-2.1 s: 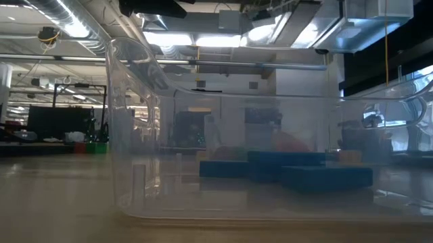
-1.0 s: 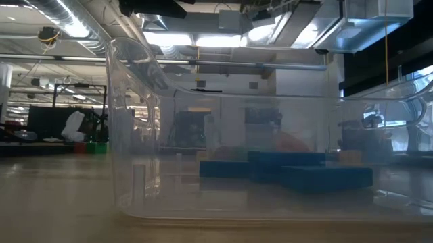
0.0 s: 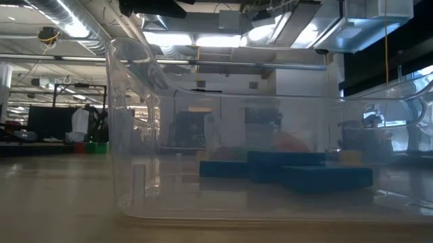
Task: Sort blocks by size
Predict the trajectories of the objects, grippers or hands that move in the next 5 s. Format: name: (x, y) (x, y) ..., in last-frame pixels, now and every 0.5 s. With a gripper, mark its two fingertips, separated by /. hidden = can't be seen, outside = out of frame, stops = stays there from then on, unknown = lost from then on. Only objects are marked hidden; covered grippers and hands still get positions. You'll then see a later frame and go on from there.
long blue block: hidden hidden (359, 3) (338, 45) (342, 78) (354, 103) (369, 182) stops
robot's right gripper: outside outside outside (320, 41)/(305, 53) (329, 67)/(308, 80) (336, 93)/(313, 105) (403, 31)/(335, 77) outside outside outside outside

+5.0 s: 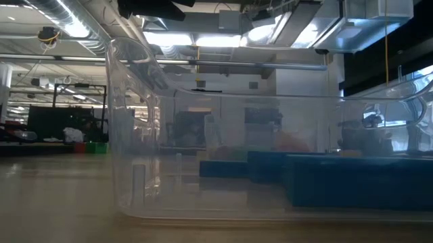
long blue block: hidden hidden hidden hidden hidden (386, 8) (347, 82) (334, 128) (324, 157) (318, 169) (318, 169)
robot's right gripper: outside outside outside outside outside outside (291, 95)/(283, 99) (296, 117)/(287, 119) (302, 97)/(280, 109) (328, 31)/(316, 40) (338, 93)/(345, 88)

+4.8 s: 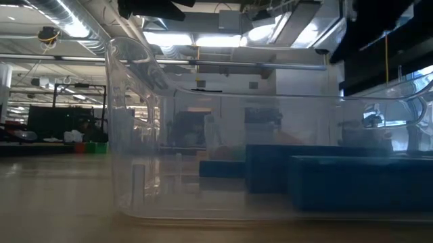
robot's left gripper: (184, 16)/(192, 5) (186, 20)/(194, 9) (186, 20)/(194, 10) (187, 22)/(195, 12) (187, 22)/(195, 12) (187, 22)/(195, 12) (186, 22)/(195, 13) (186, 22)/(195, 13) (186, 22)/(195, 12) (186, 23)/(194, 13) (185, 27)/(192, 16)
robot's right gripper: (331, 65)/(334, 64) (337, 119)/(343, 115) (328, 138)/(328, 138) (326, 152)/(326, 152) (325, 159)/(326, 159) (328, 138)/(328, 138) (344, 154)/(344, 154) (355, 160)/(355, 160) (367, 160)/(367, 160) (375, 130)/(375, 129) (391, 142)/(392, 138)

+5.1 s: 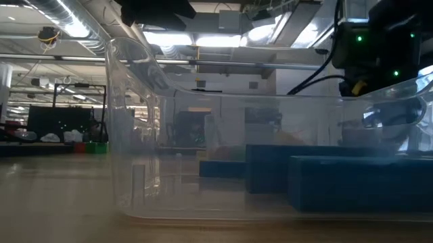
long blue block: hidden hidden (382, 153) (351, 117) (326, 44) (311, 26) (318, 62) (332, 128) (318, 173) stops
robot's right gripper: (392, 150)/(392, 146) (399, 169)/(396, 165) (394, 166)/(393, 164) (355, 121)/(354, 125) (333, 46)/(326, 60) (325, 11)/(308, 35) (333, 56)/(310, 80) (400, 27)/(347, 72) outside outside outside

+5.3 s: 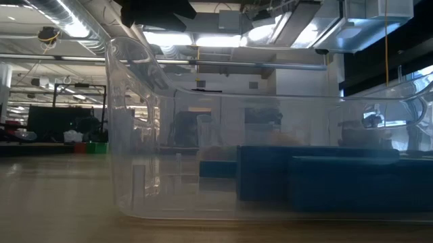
red block: hidden hidden hidden hidden hidden (344, 7) (218, 1) hidden hidden hidden hidden
robot's left gripper: (185, 28)/(193, 17) (185, 28)/(193, 17) (185, 27)/(193, 17) (185, 27)/(193, 16) (185, 25)/(192, 14) outside outside outside outside outside outside
robot's right gripper: outside outside outside outside outside outside/(310, 6) outside outside outside outside outside

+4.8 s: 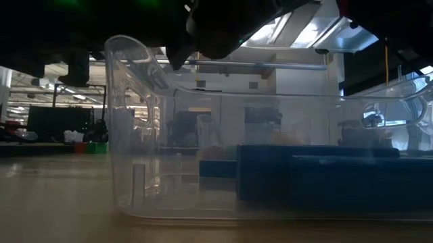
robot's left gripper: outside outside outside (140, 20)/(143, 2) (145, 33)/(150, 20) (148, 42)/(152, 34) (155, 47)/(162, 40) (155, 52)/(163, 45) (155, 49)/(162, 42) (152, 47)/(157, 42) (135, 18)/(131, 6)
robot's right gripper: outside outside outside outside/(262, 1) (318, 67)/(322, 64) (345, 110)/(350, 102) (344, 127)/(352, 123) (342, 144)/(351, 140) (343, 156)/(353, 151) (348, 154)/(350, 154) (335, 146)/(336, 146)

